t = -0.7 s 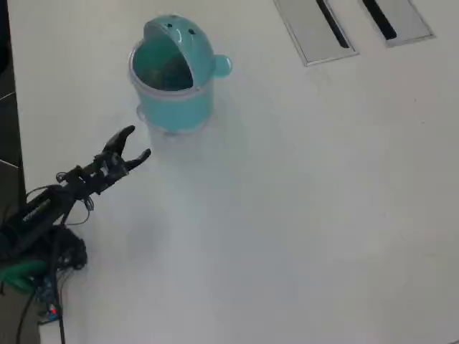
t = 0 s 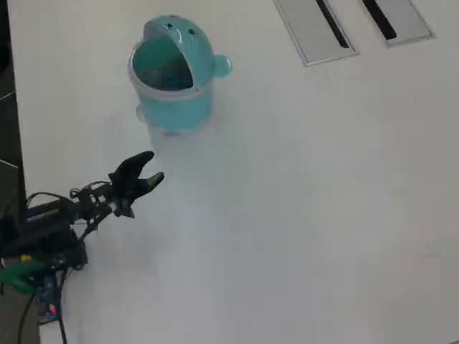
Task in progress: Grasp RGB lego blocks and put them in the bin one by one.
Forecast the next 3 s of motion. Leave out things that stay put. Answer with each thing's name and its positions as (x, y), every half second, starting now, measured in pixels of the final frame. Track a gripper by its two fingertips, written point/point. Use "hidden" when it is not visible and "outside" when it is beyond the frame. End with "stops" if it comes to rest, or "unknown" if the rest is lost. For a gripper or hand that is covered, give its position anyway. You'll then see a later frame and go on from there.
gripper: (156, 152)/(162, 166) (158, 171)/(161, 183) (159, 194)/(159, 205) (155, 205)/(153, 215) (154, 206)/(151, 217) (154, 214)/(148, 225) (154, 214)/(148, 225)

